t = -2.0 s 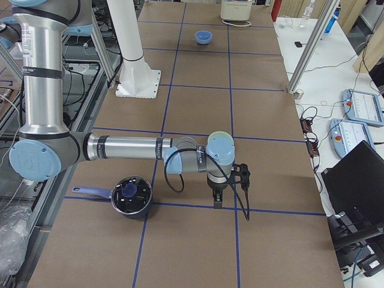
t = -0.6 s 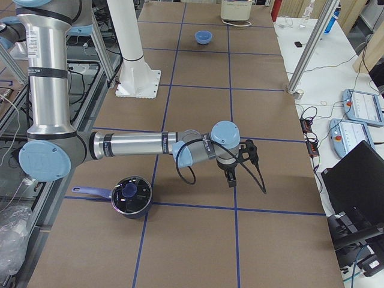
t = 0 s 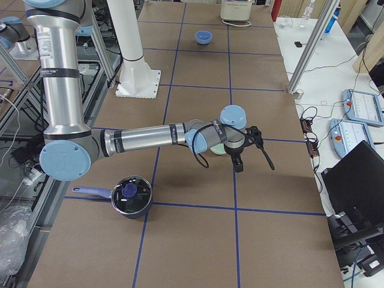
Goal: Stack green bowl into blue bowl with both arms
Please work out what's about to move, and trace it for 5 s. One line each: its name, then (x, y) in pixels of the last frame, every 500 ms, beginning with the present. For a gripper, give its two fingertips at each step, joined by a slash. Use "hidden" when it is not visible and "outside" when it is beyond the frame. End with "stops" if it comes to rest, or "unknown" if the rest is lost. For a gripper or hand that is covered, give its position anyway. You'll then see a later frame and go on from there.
blue bowl: (203, 37) (203, 37) (203, 37) (203, 37) (203, 37) (203, 37) (204, 41) (210, 56) (212, 69) (210, 81) (208, 83)
robot's left gripper: outside (220, 14)/(217, 19) (211, 25)/(208, 30) (207, 30)/(204, 33) (206, 32)/(205, 33) (205, 33)/(205, 33) (208, 34)/(207, 34) (214, 46)/(214, 46) (212, 65)/(212, 66) (209, 74)/(209, 74) (208, 75)/(208, 75)
robot's right gripper: (231, 152)/(237, 169) (230, 145)/(235, 161) stops

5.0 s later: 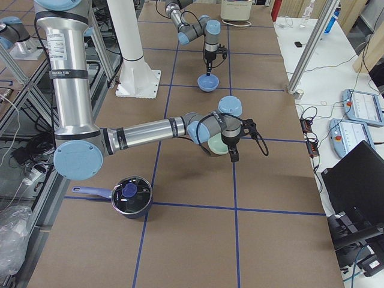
green bowl: (220, 143) (220, 143) (220, 143) (220, 143) (220, 143) (220, 143) (220, 143) (220, 141) (222, 139) (223, 133) (224, 104)
robot's left gripper: (208, 75)/(208, 75) (210, 73)/(210, 77) (218, 52)/(218, 58) (223, 24)/(221, 29) (221, 1)/(218, 5) outside outside outside outside outside outside
robot's right gripper: (228, 144)/(233, 160) (228, 145)/(233, 160) (228, 144)/(233, 160) (226, 142)/(232, 158) (225, 140)/(231, 155) (226, 137)/(232, 151) (225, 143)/(230, 154) (224, 150)/(227, 156) (226, 152)/(226, 153) (229, 142)/(229, 143) (231, 112)/(232, 113)

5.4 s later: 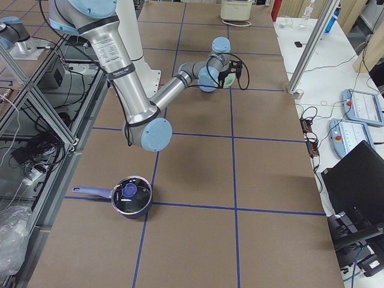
green bowl: (226, 79) (217, 78) (208, 78) stops
robot's right gripper: (221, 86)/(221, 87) (209, 77)/(209, 77) (206, 84)/(206, 84) (206, 86)/(206, 86) (207, 87)/(207, 88) (206, 88)/(206, 89) (209, 81)/(208, 90) (226, 89)/(227, 101) (249, 115)/(253, 128) (246, 154)/(251, 172) (221, 185)/(223, 205)

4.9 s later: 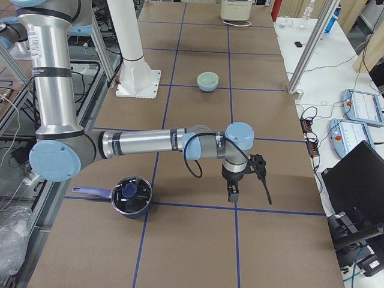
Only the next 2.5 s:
robot's right gripper: (228, 179)/(231, 199) (209, 189)/(210, 211) (208, 186)/(209, 208) stops

